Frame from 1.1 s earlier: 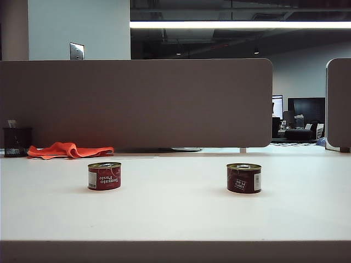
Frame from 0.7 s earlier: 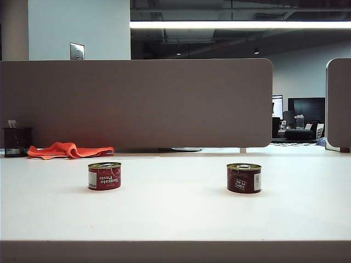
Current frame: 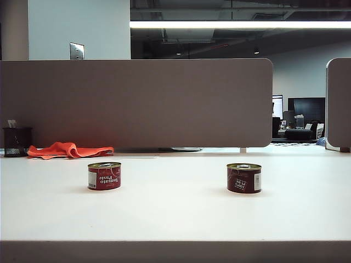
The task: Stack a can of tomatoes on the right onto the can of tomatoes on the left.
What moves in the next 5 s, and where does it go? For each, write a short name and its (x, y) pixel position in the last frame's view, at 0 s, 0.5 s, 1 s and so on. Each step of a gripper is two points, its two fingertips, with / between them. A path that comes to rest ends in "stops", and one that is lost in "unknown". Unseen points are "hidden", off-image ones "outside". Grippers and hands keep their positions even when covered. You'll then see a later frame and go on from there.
dark red tomato paste can: (244, 178) (244, 178) (244, 178) (244, 178) (244, 178) (244, 178) (245, 178) (246, 177) (223, 150) (166, 105) (112, 129)
robot's left gripper: outside (29, 14)/(34, 13) outside outside outside outside outside outside (29, 0)/outside stops
robot's right gripper: outside (316, 2)/(316, 3) (261, 44)/(274, 44) (235, 100)/(271, 100) (226, 141)/(264, 142) (222, 159)/(263, 162) (225, 169)/(266, 170) (232, 173)/(261, 173) (224, 159)/(250, 159) (149, 91)/(175, 97) (91, 123)/(121, 124)

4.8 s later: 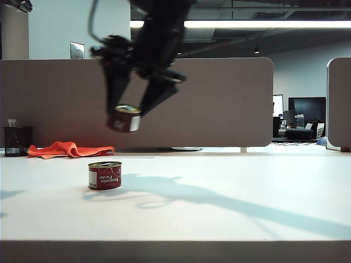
dark red tomato paste can: (124, 118) (106, 139) (104, 152) (104, 155) stops
robot's left gripper: (29, 1)/outside (27, 3)/(32, 2) (27, 3)/(31, 2) (27, 4)/(31, 2) outside outside outside outside outside outside outside
robot's right gripper: (109, 112)/(138, 115) (92, 141)/(122, 140) (89, 138)/(123, 137) (146, 37)/(152, 39) outside outside outside outside outside outside outside

